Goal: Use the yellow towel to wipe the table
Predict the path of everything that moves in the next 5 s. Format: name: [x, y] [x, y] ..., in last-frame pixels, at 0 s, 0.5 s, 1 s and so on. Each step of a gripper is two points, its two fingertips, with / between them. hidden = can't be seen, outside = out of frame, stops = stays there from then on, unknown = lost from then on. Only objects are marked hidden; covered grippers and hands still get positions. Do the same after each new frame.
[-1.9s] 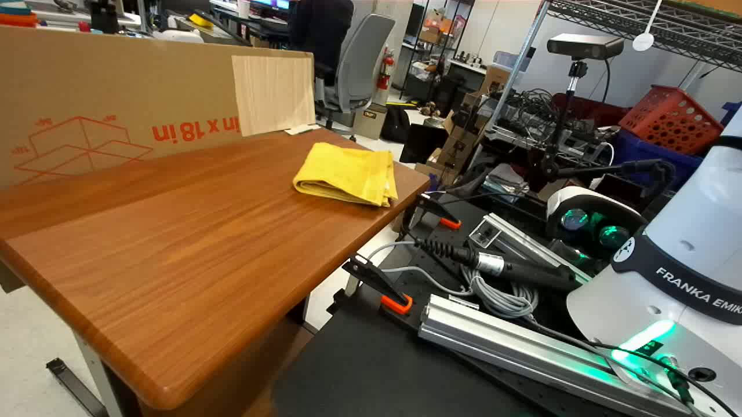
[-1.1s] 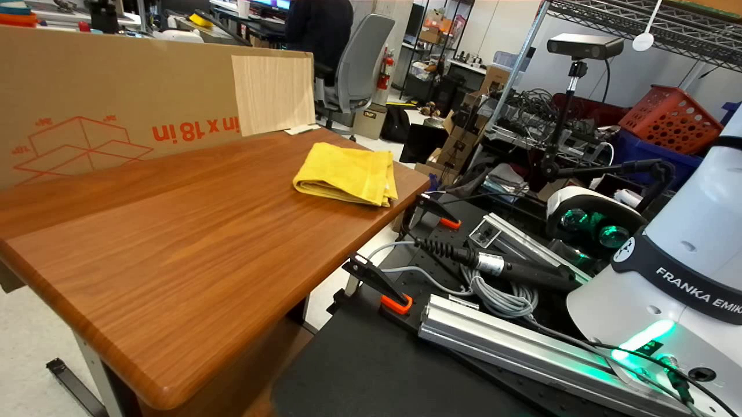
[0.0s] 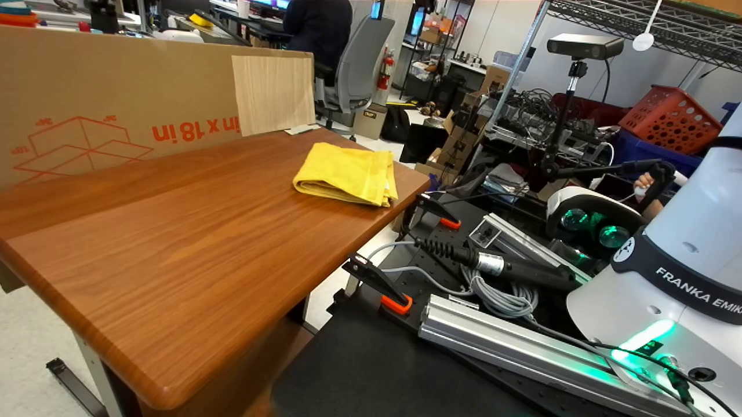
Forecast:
yellow towel: [347, 175] [347, 175] [347, 175] [347, 175] [347, 175] [347, 175] [347, 175] [347, 175] [345, 175] [363, 166] [368, 166]
gripper: [416, 35]/[379, 22] [405, 68]/[369, 60] [408, 122]/[378, 132] [400, 155]/[373, 170] [398, 157]/[370, 171] [375, 154]/[343, 166] [375, 156]/[342, 170] [347, 150]/[307, 148] [345, 178]/[306, 178] [362, 169]/[325, 168] [368, 169]/[332, 168]

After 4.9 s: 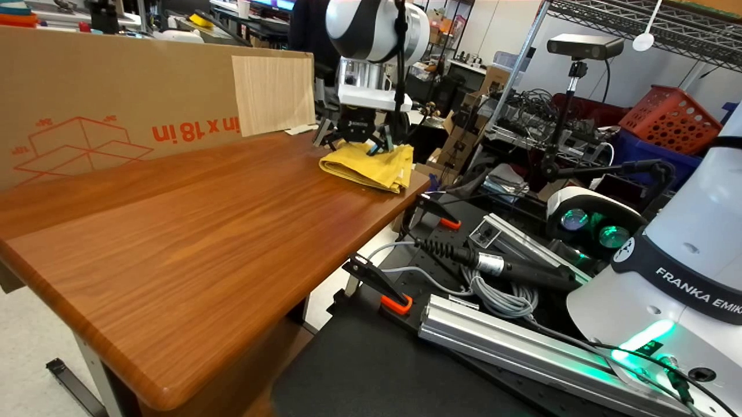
yellow towel: [370, 164] [359, 175] [322, 203] [252, 266] [245, 252] [252, 226] [279, 187] [304, 163] [323, 157] [342, 165] [334, 183]
gripper: [369, 168]/[333, 167] [350, 177]/[315, 185] [300, 200]/[259, 219] [237, 249]/[169, 285] [216, 233]/[138, 259] [250, 216]/[188, 229] [278, 171]/[229, 161] [310, 159]/[270, 146] [329, 158]/[293, 145] [344, 166]/[308, 160] [335, 180]/[298, 186]

